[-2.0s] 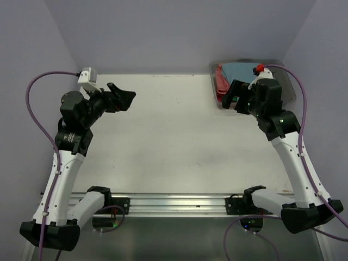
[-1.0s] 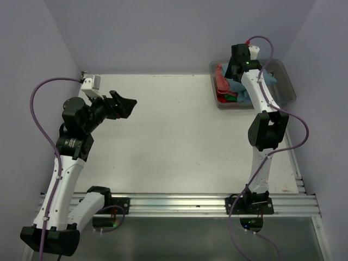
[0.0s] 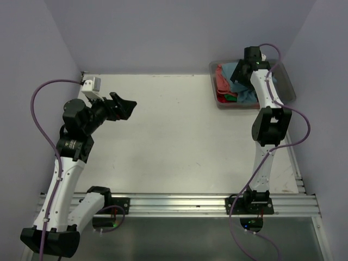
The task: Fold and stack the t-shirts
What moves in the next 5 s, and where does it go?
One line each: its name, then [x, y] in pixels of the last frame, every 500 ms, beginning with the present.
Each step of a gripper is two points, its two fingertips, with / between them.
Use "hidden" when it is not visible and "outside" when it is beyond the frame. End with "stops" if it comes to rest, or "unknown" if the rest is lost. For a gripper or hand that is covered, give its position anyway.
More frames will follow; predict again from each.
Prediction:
blue t-shirt: [247, 80] [246, 81] [234, 83] [204, 91] [186, 105] [190, 108] [181, 109] [170, 99] [166, 97] [166, 101] [163, 115]
robot's left gripper: [119, 101]/[135, 102] [118, 102]/[135, 103] [119, 104]/[136, 105] [127, 113]/[141, 114] [128, 115]/[142, 115] [130, 119]/[143, 119] [146, 127]/[159, 128] [154, 131]/[171, 135] [147, 126]/[165, 128] [153, 122]/[153, 122] [137, 112]/[137, 112]
robot's right gripper: [235, 82]/[248, 88] [239, 88]/[239, 88] [241, 59]/[241, 59] [212, 55]/[212, 55] [192, 71]/[192, 71] [184, 81]/[184, 81] [173, 77]/[173, 77] [167, 69]/[167, 69] [164, 71]/[164, 71] [164, 75]/[164, 75] [189, 81]/[189, 81]

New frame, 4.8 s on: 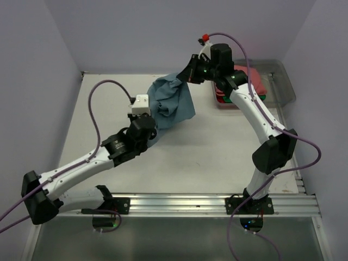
blue t-shirt: [167, 106] [154, 135] [147, 141] [143, 141] [143, 141] [144, 140] [144, 138] [148, 133] [148, 137] stops
robot's left gripper: [146, 115]/[146, 115] [128, 106]/[128, 106] [131, 99]/[131, 99] [128, 95]/[128, 95] [123, 94]/[123, 94] [121, 96]/[121, 96] [123, 90]/[123, 90] [135, 75]/[135, 75] [135, 83]/[135, 83] [135, 82]/[135, 82] [129, 82]/[129, 82]
robot's right gripper: [178, 77]/[178, 77] [194, 96]/[209, 98] [173, 140]/[186, 136] [172, 160]/[183, 155] [175, 165]/[175, 165] [187, 136]/[187, 136] [186, 132]/[197, 130] [177, 129]/[187, 127] [177, 146]/[188, 143] [167, 170]/[177, 165] [169, 166]/[169, 166]

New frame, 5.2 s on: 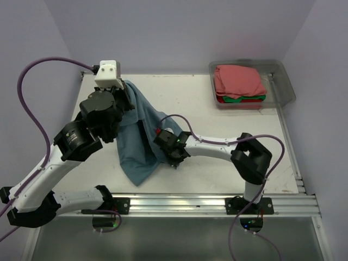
blue t-shirt: [145, 135] [155, 135] [171, 135] [194, 143] [190, 145] [188, 145] [188, 146] [188, 146] [188, 146] [184, 142] [172, 122]
robot's left gripper: [127, 85]/[128, 85] [123, 97]/[123, 97] [119, 102]/[120, 102] [149, 133]/[149, 133] [151, 127]/[158, 128] [153, 125]/[162, 125] [159, 145]/[167, 144] [158, 142]/[166, 141] [160, 139]/[161, 138] [154, 111]/[154, 111] [105, 62]/[105, 62]
robot's right gripper: [174, 163]/[174, 163] [211, 98]/[211, 98] [239, 81]/[239, 81] [237, 88]/[237, 88] [228, 95]/[228, 95] [225, 98]/[225, 98] [222, 99]/[222, 99] [221, 99]/[221, 99] [222, 101]/[222, 101] [223, 101]/[223, 101] [241, 55]/[241, 55]

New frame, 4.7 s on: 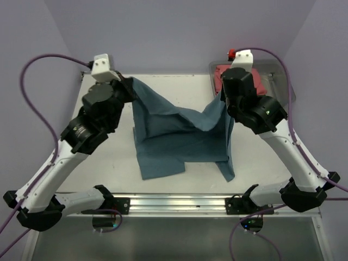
blue t-shirt: [181, 133] [165, 112] [171, 114] [154, 92] [142, 105] [152, 119] [145, 98] [132, 93] [138, 111] [144, 119] [146, 124]
robot's left gripper: [131, 78]/[131, 78] [90, 54]/[90, 54] [108, 30]/[108, 30] [97, 33]/[97, 33] [9, 68]/[9, 68] [87, 24]/[87, 24] [91, 28]/[91, 28] [104, 107]/[104, 107] [100, 112]/[100, 112] [104, 127]/[104, 127] [94, 136]/[114, 128]
robot's right gripper: [230, 84]/[230, 84] [246, 50]/[246, 50] [233, 25]/[233, 25] [205, 44]/[205, 44] [258, 52]/[258, 52] [204, 25]/[204, 25] [185, 58]/[185, 58] [194, 83]/[194, 83] [207, 125]/[207, 125] [210, 139]/[210, 139] [198, 150]/[212, 144]

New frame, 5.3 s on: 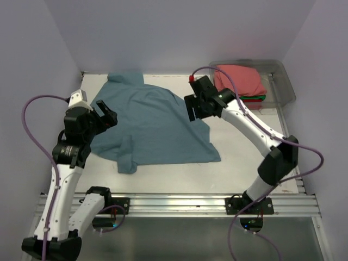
blue t-shirt: [147, 125] [147, 125] [147, 125] [147, 125] [148, 127] [150, 130] stops
robot's left gripper: [98, 121]/[116, 113] [128, 108]/[128, 108] [158, 131]/[158, 131] [156, 136]/[156, 136] [157, 143]/[157, 143] [156, 150]/[156, 150] [156, 151]/[156, 151] [156, 151]/[156, 151] [156, 151]/[156, 151] [172, 142]/[172, 142] [194, 151]/[194, 151]
robot's right gripper: [192, 117]/[206, 114] [188, 96]/[188, 96] [187, 101]/[187, 101] [186, 110]/[186, 110] [186, 110]/[186, 110] [197, 102]/[197, 102] [208, 93]/[208, 93] [205, 83]/[205, 83] [200, 111]/[200, 111] [197, 107]/[197, 107] [197, 107]/[197, 107]

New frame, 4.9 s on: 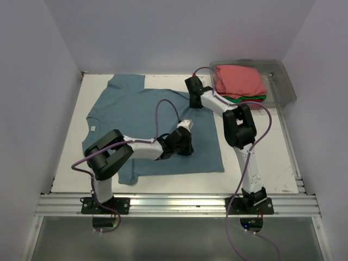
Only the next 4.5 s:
blue t-shirt: [152, 130] [153, 127] [154, 123] [155, 122] [155, 121] [155, 122] stops
robot's left gripper: [193, 150]/[193, 150] [195, 154]/[195, 154] [195, 154]/[195, 154] [195, 154]/[195, 154] [195, 154]/[195, 154] [195, 154]/[195, 154] [196, 157]/[196, 157] [195, 158]/[195, 158] [187, 134]/[189, 135] [136, 139]/[150, 138]
robot's right gripper: [197, 107]/[197, 107] [198, 100]/[198, 100] [199, 93]/[199, 93] [200, 91]/[200, 91] [200, 89]/[200, 89] [201, 89]/[201, 89] [204, 81]/[204, 81] [204, 88]/[204, 88] [200, 69]/[204, 69] [191, 126]/[203, 124]

